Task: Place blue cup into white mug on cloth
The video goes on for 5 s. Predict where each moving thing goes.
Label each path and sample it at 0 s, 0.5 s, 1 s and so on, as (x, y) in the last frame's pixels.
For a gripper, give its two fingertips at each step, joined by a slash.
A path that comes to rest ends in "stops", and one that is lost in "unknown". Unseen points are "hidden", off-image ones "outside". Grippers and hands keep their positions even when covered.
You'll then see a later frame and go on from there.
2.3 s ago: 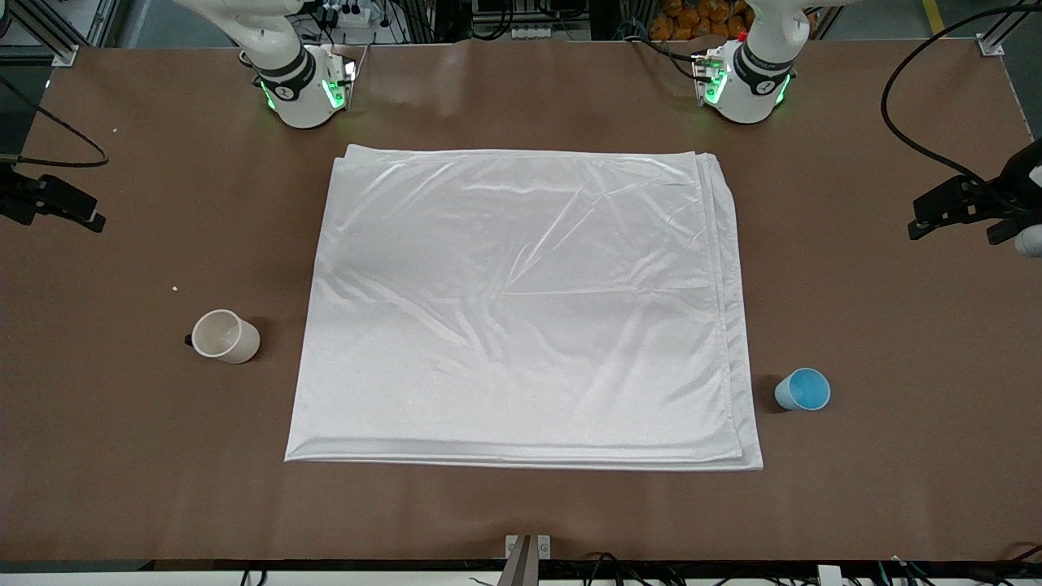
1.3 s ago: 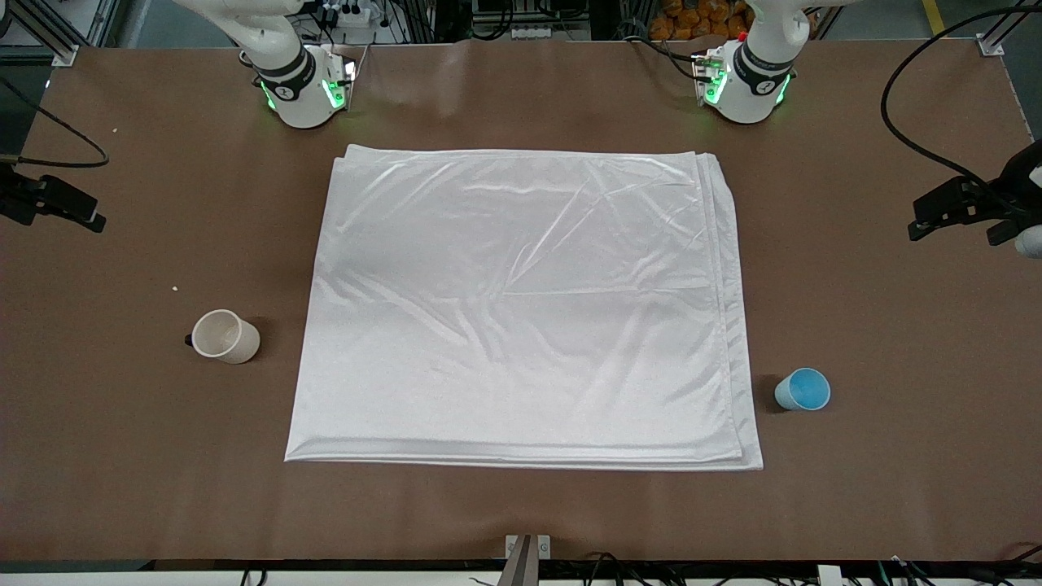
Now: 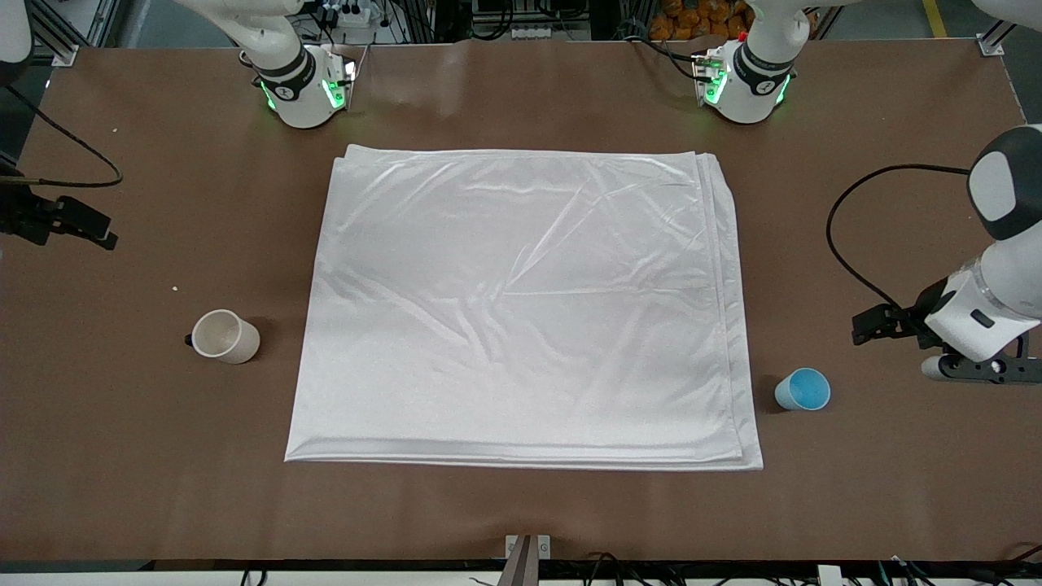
blue cup: (803, 389) (803, 389) (803, 389) (803, 389) (803, 389) (803, 389) (807, 393) (808, 395) (809, 393) (812, 388) (819, 374)
robot's left gripper: (857, 340)/(917, 342) (832, 368)/(885, 369) (805, 380)/(853, 381) (809, 382)/(855, 382) (807, 391)/(852, 390) (809, 395)/(831, 395) (820, 398)/(822, 398) (821, 401)/(823, 401) (821, 401)/(823, 401) (827, 393)/(829, 393) (837, 380)/(839, 381)
robot's right gripper: (49, 239)/(112, 243) (93, 276)/(152, 264) (113, 312)/(163, 280) (139, 331)/(172, 289) (164, 355)/(180, 310) (175, 364)/(182, 320) (180, 363)/(185, 320) (186, 360)/(190, 317) (193, 352)/(195, 324) (197, 343)/(198, 335) (203, 355)/(204, 346)

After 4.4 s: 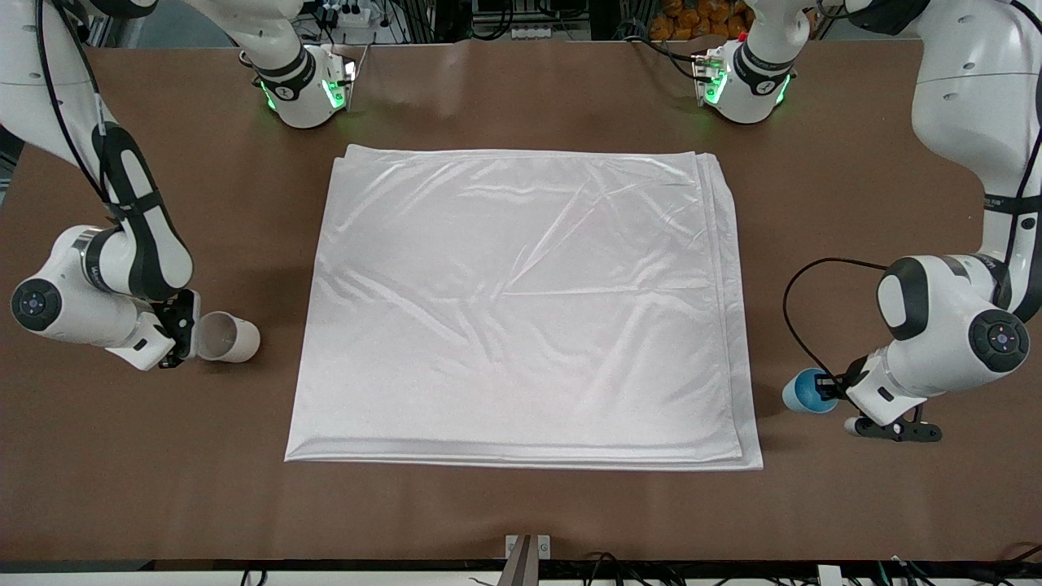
white mug: (226, 337) (232, 343) (265, 344) (342, 330) (410, 312) (464, 293) (492, 285) (502, 282) stops
blue cup: (811, 391) (818, 377) (822, 361) (792, 333) (776, 326) (764, 323) (759, 322) (756, 322) (751, 321) (729, 315) (635, 290)
robot's left gripper: (824, 396)/(827, 396) (836, 383)/(838, 384) (839, 370)/(841, 370) (815, 338)/(818, 339) (791, 335)/(794, 335) (782, 333)/(784, 333) (774, 331)/(777, 331) (771, 330)/(773, 331) (771, 330)/(773, 331) (752, 325)/(755, 326) (655, 288)/(657, 288)
robot's right gripper: (197, 343)/(198, 334) (202, 354)/(202, 345) (232, 356)/(233, 347) (308, 339)/(309, 329) (375, 317)/(377, 308) (430, 295)/(431, 286) (455, 285)/(457, 277) (469, 281)/(470, 273) (467, 291)/(472, 264) (454, 296)/(465, 257) (381, 290)/(401, 246)

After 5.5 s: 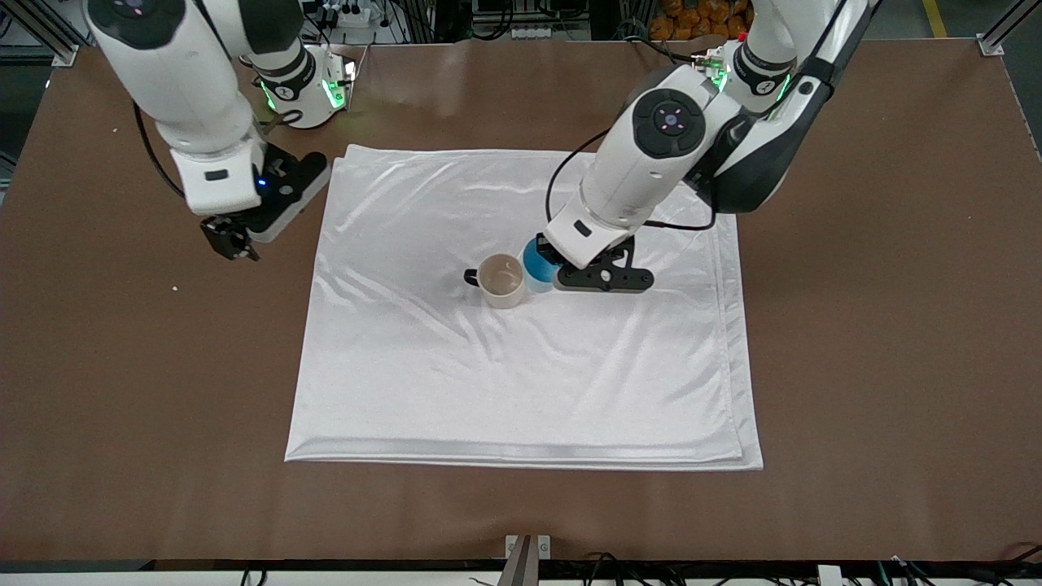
blue cup: (542, 264) (518, 267) (500, 272) stops
robot's left gripper: (563, 269)/(565, 269) (523, 262)/(525, 262) (516, 271)/(518, 271) (516, 271)/(518, 271) (512, 269)/(514, 269) (499, 273)/(529, 273) (498, 287)/(546, 285) (538, 314)/(592, 311) (617, 353)/(672, 343) (719, 369)/(777, 356) (759, 349)/(822, 338)
robot's right gripper: (253, 255)/(294, 210) (122, 233)/(183, 196) (75, 226)/(144, 204) (64, 228)/(135, 214) (66, 227)/(133, 229) (55, 234)/(120, 241) stops

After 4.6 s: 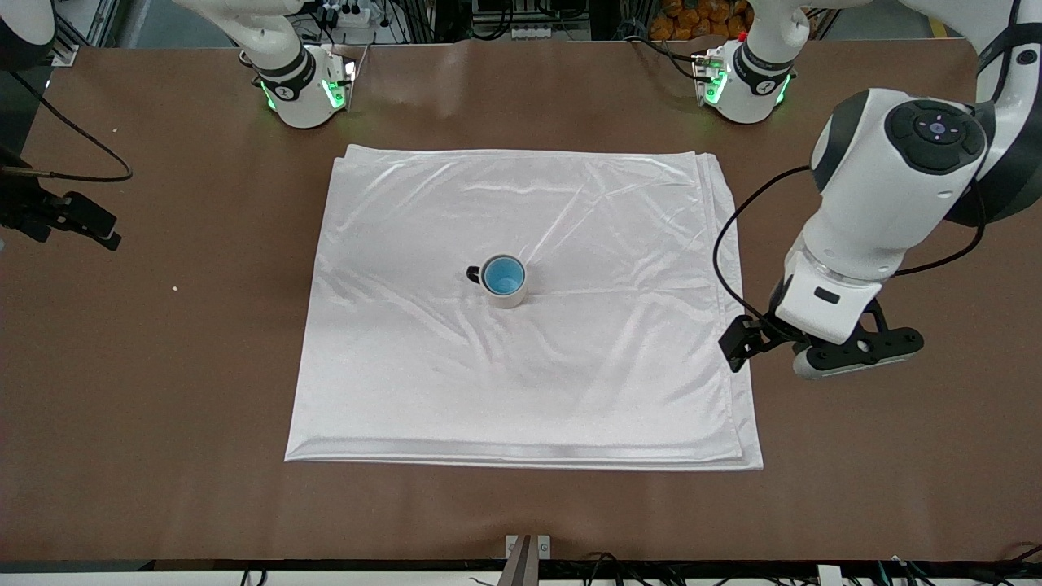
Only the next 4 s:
robot's left gripper: (734, 367)/(794, 355) (771, 350)/(834, 339) (835, 339)/(900, 332) (859, 307)/(927, 307) (881, 286)/(951, 287) (907, 282)/(978, 281) (906, 282)/(976, 281) (906, 282)/(975, 281) (898, 277)/(966, 276)

